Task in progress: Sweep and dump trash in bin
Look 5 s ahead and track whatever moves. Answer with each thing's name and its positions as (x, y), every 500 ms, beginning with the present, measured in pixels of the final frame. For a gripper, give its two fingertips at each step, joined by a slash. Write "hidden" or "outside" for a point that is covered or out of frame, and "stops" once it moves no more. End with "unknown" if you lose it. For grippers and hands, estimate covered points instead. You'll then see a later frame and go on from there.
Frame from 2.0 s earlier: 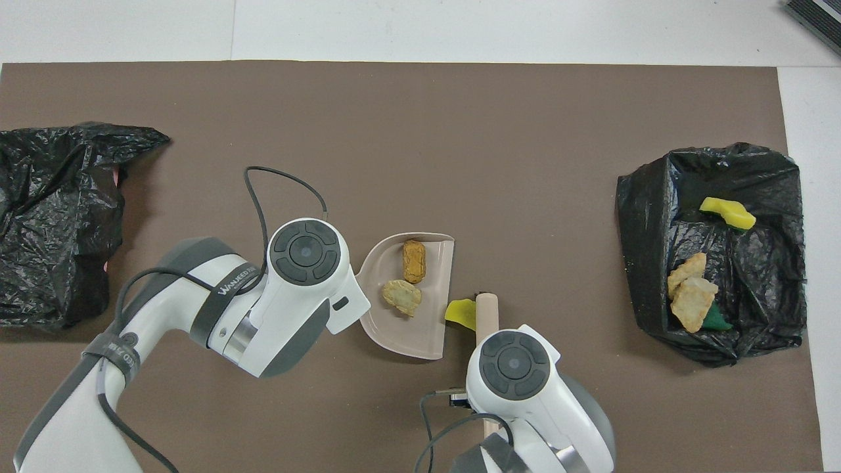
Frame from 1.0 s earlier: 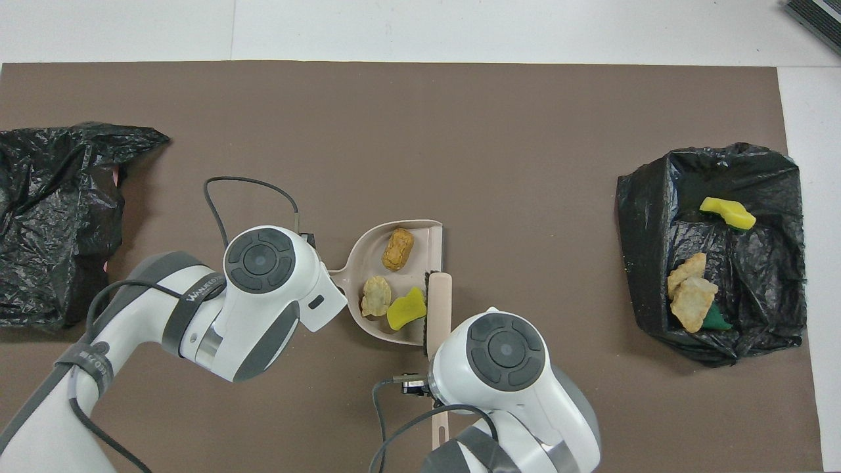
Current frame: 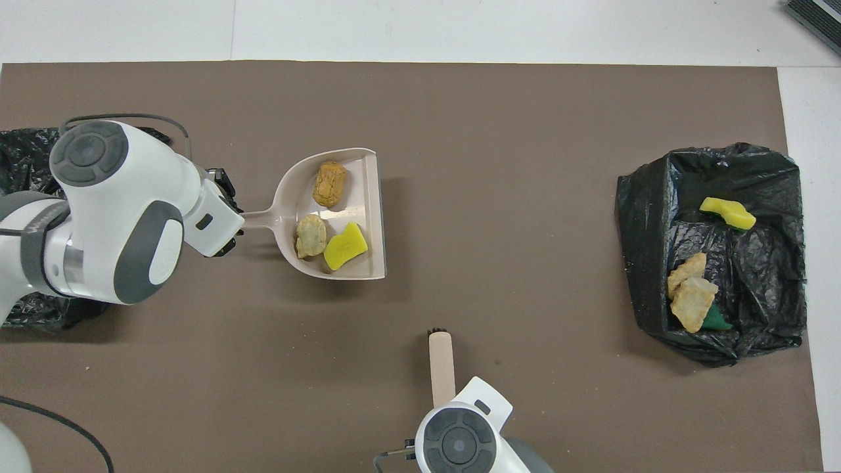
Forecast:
beige dustpan: (313, 215) (199, 187) (68, 184) (6, 206) (5, 204) (1, 184) hidden hidden (18, 208) (125, 213) (214, 205)
yellow sponge piece: (346, 246) (237, 218) (108, 217) (29, 236) (12, 242) (7, 243) (25, 248) (14, 259) (14, 259) (14, 259) hidden
brown nugget: (330, 184) (217, 153) (83, 150) (10, 169) (12, 183) (38, 206) (57, 227) (57, 227) hidden (57, 227) hidden
pale food scrap: (310, 236) (200, 212) (70, 213) (3, 229) hidden hidden (21, 198) (14, 215) hidden hidden hidden
robot's left gripper: (234, 229)/(234, 212) (120, 204)/(119, 186) outside outside outside outside outside outside outside (17, 230)/(16, 209) (139, 259)/(127, 241)
robot's right gripper: (457, 442)/(442, 444) (441, 441)/(427, 442) (451, 432)/(420, 435) (480, 338)/(427, 338) (539, 278)/(482, 276) (690, 230)/(624, 230) (817, 227)/(742, 229) outside/(782, 243) outside/(769, 238) stops

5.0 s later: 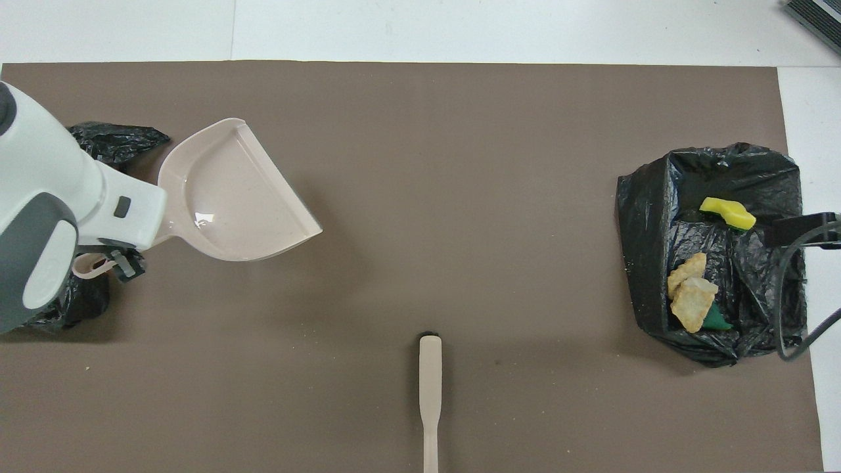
beige dustpan: (214, 205) (302, 200) (374, 202) (415, 212) (432, 215) (434, 222) stops
robot's left gripper: (139, 259)/(127, 241) (259, 276)/(241, 265) (359, 283)/(340, 278) (420, 283)/(402, 281) (433, 278)/(415, 277) (436, 283)/(419, 282) (433, 277)/(408, 277) (421, 253)/(372, 254) (355, 213)/(301, 213) (245, 180)/(187, 177) (155, 177)/(94, 173)

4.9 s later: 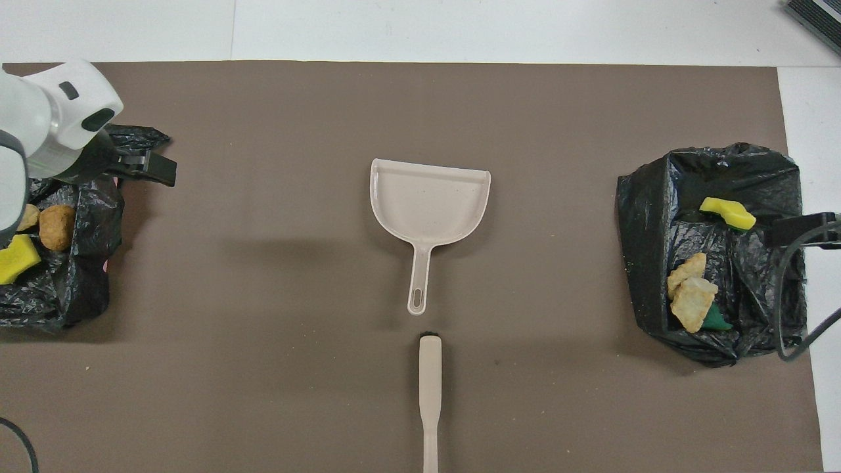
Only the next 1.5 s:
robot's left gripper: (166, 177)/(106, 172) (123, 187)/(56, 183) (104, 215)/(31, 209) (104, 217)/(30, 212)

